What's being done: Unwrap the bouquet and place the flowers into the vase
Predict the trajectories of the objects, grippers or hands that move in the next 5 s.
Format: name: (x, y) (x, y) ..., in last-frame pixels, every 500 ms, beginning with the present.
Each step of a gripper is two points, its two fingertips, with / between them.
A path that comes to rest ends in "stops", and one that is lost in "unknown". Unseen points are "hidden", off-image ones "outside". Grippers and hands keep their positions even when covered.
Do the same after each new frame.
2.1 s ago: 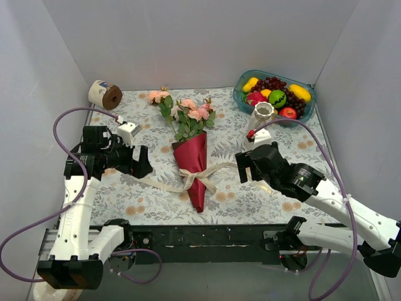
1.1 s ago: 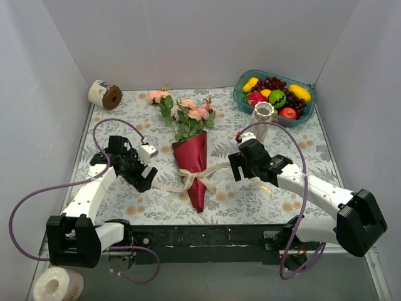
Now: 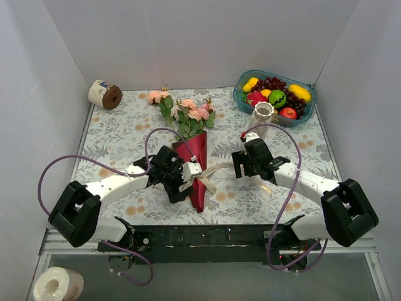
robot's left gripper: (178, 180)/(184, 200) (180, 187)/(183, 196) (179, 190)/(180, 191) (166, 171)/(167, 172) (135, 154)/(135, 154) (102, 150)/(105, 151) (107, 132)/(126, 139) (165, 146)/(176, 156) (173, 147)/(182, 156) (176, 146)/(184, 155) (179, 146)/(183, 151)
robot's right gripper: (236, 171)/(255, 166) (235, 171)/(250, 167) (242, 170)/(242, 170) (253, 160)/(253, 160) (281, 156)/(281, 156) (311, 156)/(315, 157) (307, 140)/(330, 151) (293, 138)/(313, 143) (289, 140)/(304, 142) (286, 140)/(301, 142) (286, 140)/(300, 142)

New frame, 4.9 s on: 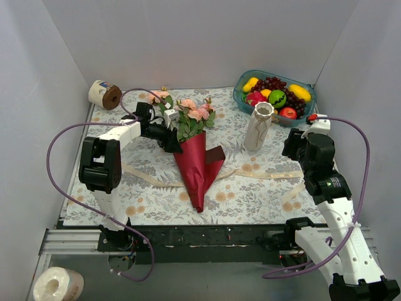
red and brown wrapping paper: (197, 166) (197, 166) (197, 165) (192, 156) (189, 160) (187, 165) stops
robot's left gripper: (179, 146)/(183, 152) (179, 151)/(182, 155) (181, 153)/(182, 154) (185, 134)/(186, 135) (189, 130)/(197, 142) (164, 137)/(178, 147) (144, 149)/(159, 154) (138, 157)/(150, 162) (136, 158)/(149, 163) (143, 167)/(148, 170) (147, 156)/(150, 157)

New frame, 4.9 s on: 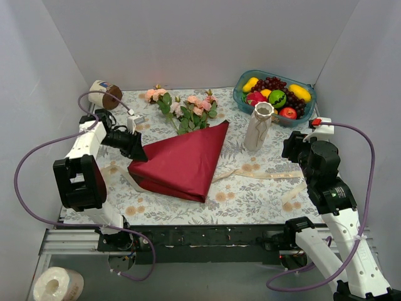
red and brown wrapping paper: (185, 164) (188, 168) (200, 170) (213, 172) (213, 171) (213, 171) (213, 171) (213, 171) (213, 171) (215, 173) (219, 176)
robot's left gripper: (146, 158)/(148, 160) (191, 166)/(192, 177) (239, 166)/(238, 180) (204, 138)/(211, 151) (181, 150)/(193, 158) (184, 150)/(195, 157) (184, 148)/(196, 155) (187, 155)/(193, 160) (189, 158)/(190, 158) (200, 151)/(201, 151) (186, 190)/(186, 191)
robot's right gripper: (285, 140)/(300, 141) (285, 138)/(300, 139) (288, 127)/(306, 128) (293, 119)/(312, 121) (289, 126)/(307, 126) (285, 130)/(303, 130) (283, 132)/(301, 132) (282, 131)/(299, 132) (281, 132)/(297, 132) (278, 132)/(295, 131) (275, 129)/(291, 127)

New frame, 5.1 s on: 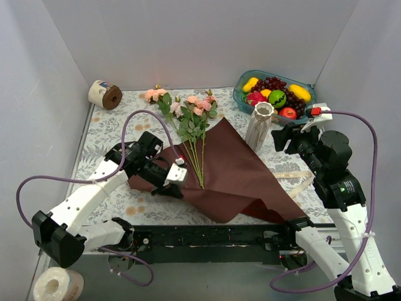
red and brown wrapping paper: (219, 177) (218, 187) (210, 203) stops
pink rose stem: (204, 126) (204, 126) (204, 126) (204, 126) (204, 126) (204, 126) (204, 126) (204, 126) (209, 109) (223, 57) (259, 34)
robot's left gripper: (182, 197)/(181, 198) (173, 193)/(164, 221) (176, 152)/(184, 178) (161, 140)/(177, 141) (152, 158)/(167, 158) (146, 163)/(165, 165) (145, 159)/(164, 163) (142, 154)/(162, 158) (138, 155)/(159, 160) (137, 153)/(158, 159) (138, 150)/(158, 156)
robot's right gripper: (272, 130)/(288, 128) (265, 134)/(280, 130) (257, 138)/(274, 133) (227, 155)/(241, 148) (208, 150)/(220, 146) (198, 144)/(208, 141) (200, 144)/(208, 141) (203, 141)/(206, 140) (210, 137)/(210, 137) (223, 87)/(223, 87) (262, 39)/(262, 39)

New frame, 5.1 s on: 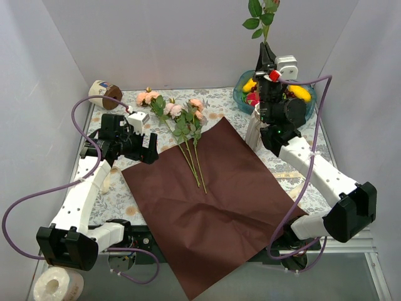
pink rose stem: (264, 31) (290, 33) (289, 38) (280, 45) (273, 55) (271, 77) (277, 85) stops
robot's left gripper: (138, 150)/(158, 156) (144, 145)/(163, 152) (145, 144)/(163, 151) (145, 141)/(164, 149) (145, 141)/(164, 149) (145, 140)/(164, 148) (144, 140)/(163, 148) (141, 140)/(161, 146) (136, 138)/(157, 144) stops
robot's right gripper: (265, 42)/(265, 42) (290, 42)/(290, 42) (288, 48)/(288, 48) (277, 59)/(277, 59) (270, 72)/(270, 72) (261, 82)/(281, 82) (224, 70)/(249, 62) (191, 119)/(204, 109) (188, 140)/(200, 133) (192, 138)/(200, 134) (193, 142)/(202, 137)

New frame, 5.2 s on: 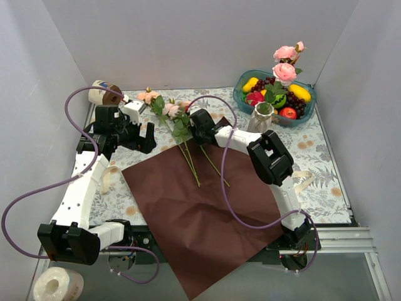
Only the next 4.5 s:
peach rose stem: (196, 133) (192, 83) (242, 38) (261, 35) (266, 42) (263, 66) (259, 82) stops
robot's left gripper: (135, 136)/(156, 144) (135, 138)/(156, 145) (134, 136)/(155, 144) (136, 131)/(157, 139) (138, 131)/(158, 139) (138, 131)/(158, 139) (138, 128)/(158, 137) (132, 124)/(154, 130) (132, 125)/(154, 130) (135, 133)/(155, 139)
robot's right gripper: (197, 139)/(198, 139) (192, 97)/(192, 97) (240, 19)/(240, 19) (254, 42)/(254, 42) (262, 50)/(262, 50) (259, 59)/(269, 57) (265, 62)/(284, 59) (208, 58)/(233, 46) (173, 125)/(186, 115) (180, 145)/(191, 137)

